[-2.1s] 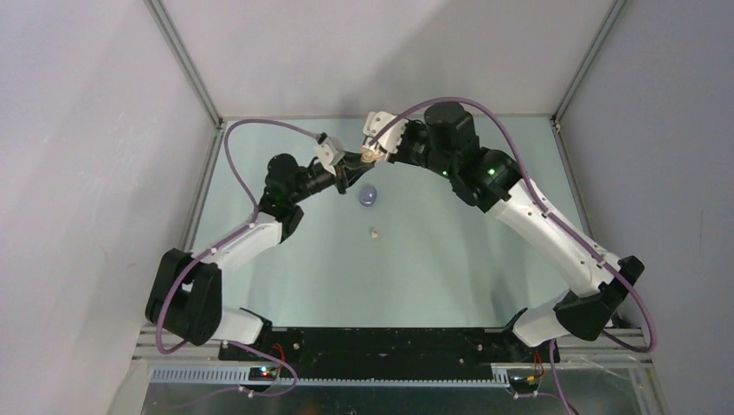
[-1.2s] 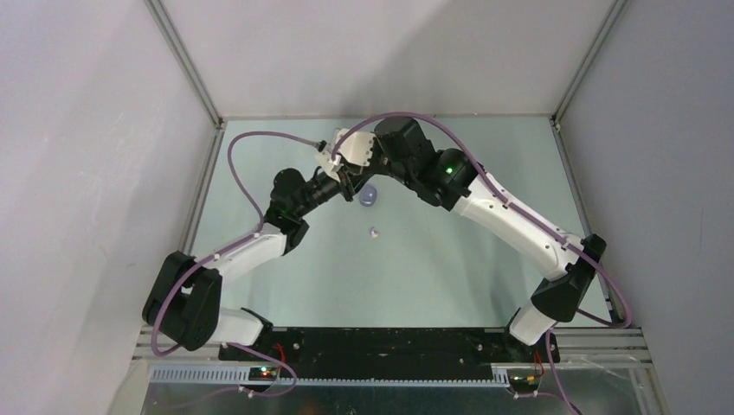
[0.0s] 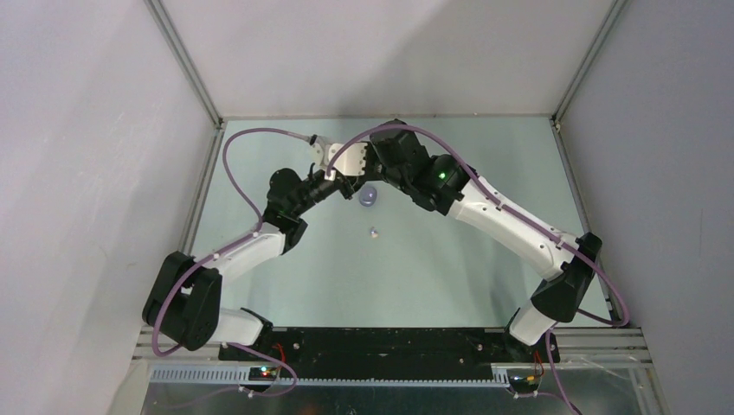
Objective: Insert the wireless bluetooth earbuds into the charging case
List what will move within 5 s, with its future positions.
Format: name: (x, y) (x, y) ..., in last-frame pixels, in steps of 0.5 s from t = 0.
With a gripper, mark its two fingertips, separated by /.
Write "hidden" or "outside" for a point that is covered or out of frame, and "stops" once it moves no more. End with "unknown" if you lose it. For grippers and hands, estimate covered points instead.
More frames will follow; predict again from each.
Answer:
peach charging case: hidden hidden hidden hidden hidden (368, 150) hidden hidden (374, 151) (379, 160) (380, 167)
robot's right gripper: (375, 151)/(376, 147) (370, 150)/(370, 145) (370, 149)/(370, 145) (372, 150)/(372, 145) (372, 153)/(372, 149) (370, 152)/(369, 148) (367, 151)/(366, 147) (367, 160)/(360, 145) (389, 186)/(375, 150) (386, 160)/(396, 119) (381, 166)/(393, 134)

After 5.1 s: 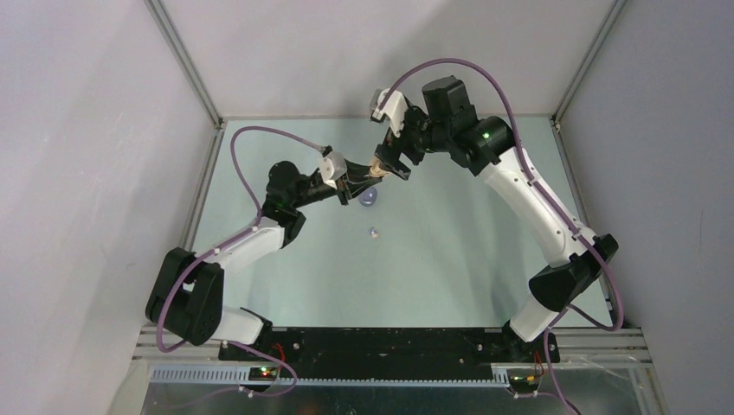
robot's right gripper: (381, 166)/(393, 133) (386, 164)/(398, 132) (385, 163)/(397, 133) (381, 167)/(391, 135) (380, 164)/(392, 132) (375, 172)/(388, 141) (376, 171)/(390, 141) (385, 162)/(402, 135) (388, 158)/(399, 136) (382, 164)/(386, 155) (375, 169)/(381, 159)

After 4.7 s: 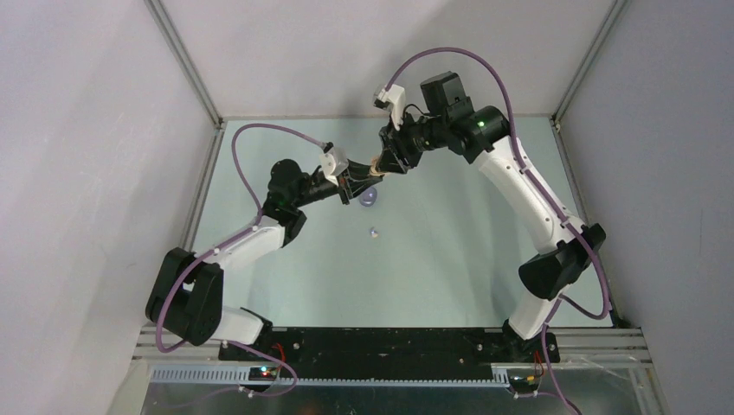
robot's right gripper: (377, 168)/(382, 159) (376, 168)/(382, 158) (375, 168)/(378, 162) (377, 164)/(378, 163) (388, 151)/(390, 149) (393, 149)/(395, 148) (392, 148)/(394, 147) (391, 152)/(393, 151) (392, 152)/(394, 151) (391, 154)/(393, 154) (384, 168)/(397, 160)

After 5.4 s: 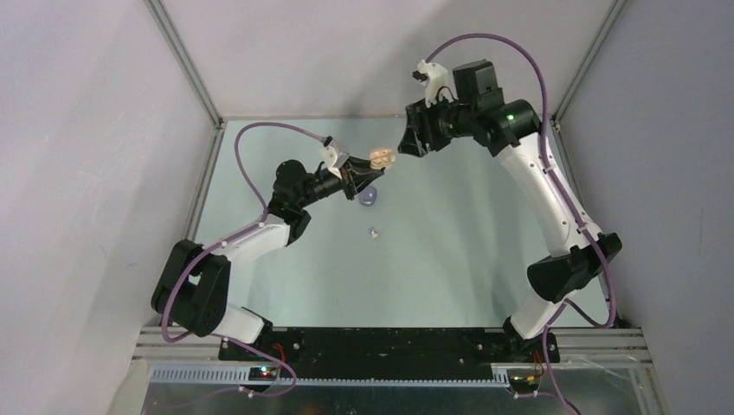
robot's right gripper: (399, 149)/(413, 141) (408, 165)/(416, 146) (401, 167)/(406, 148) (400, 166)/(405, 149) (395, 160)/(401, 144) (401, 172)/(402, 147) stops

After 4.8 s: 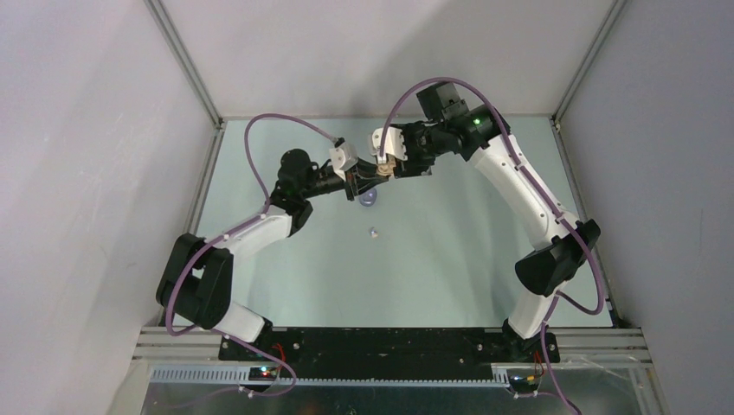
peach charging case: (385, 166) (386, 165) (389, 166) (387, 165) (378, 160) (338, 155) (309, 152) (301, 152) stops
robot's left gripper: (388, 173)/(389, 177) (388, 172)/(389, 175) (389, 172)/(390, 175) (389, 172)/(390, 175) (374, 163)/(376, 165) (322, 146)/(324, 148) (313, 162)/(315, 163) (305, 163)/(308, 164) stops
robot's right gripper: (401, 171)/(397, 147) (400, 171)/(396, 147) (395, 165)/(392, 141) (397, 173)/(394, 143) (424, 148)/(431, 133) (390, 214)/(391, 206) (386, 241)/(384, 233) (377, 236)/(374, 227) (378, 240)/(374, 230) (373, 237)/(370, 229) (372, 234)/(370, 231)

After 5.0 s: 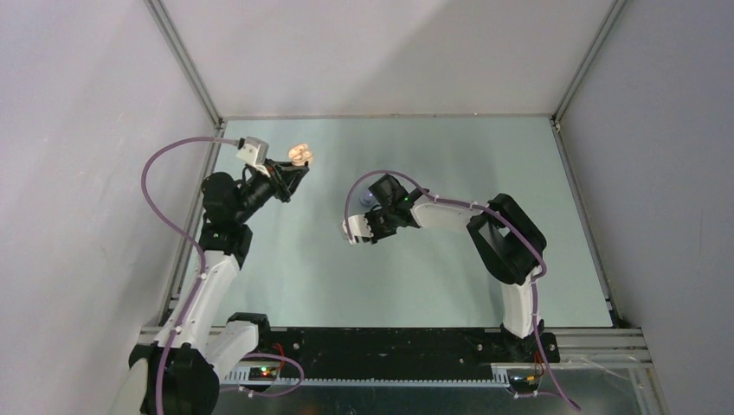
peach charging case: (300, 155) (310, 157) (339, 151) (348, 149) stops
small peach earbud: hidden hidden (360, 141) (348, 137) (344, 142) stops
robot's left gripper: (303, 164)/(306, 166) (311, 167)/(313, 169) (339, 161)/(340, 163) (352, 157)/(353, 160) stops
robot's right gripper: (372, 235)/(370, 232) (368, 204)/(368, 201) (362, 140)/(362, 138) (348, 131)/(347, 129) (347, 141)/(347, 138) stops

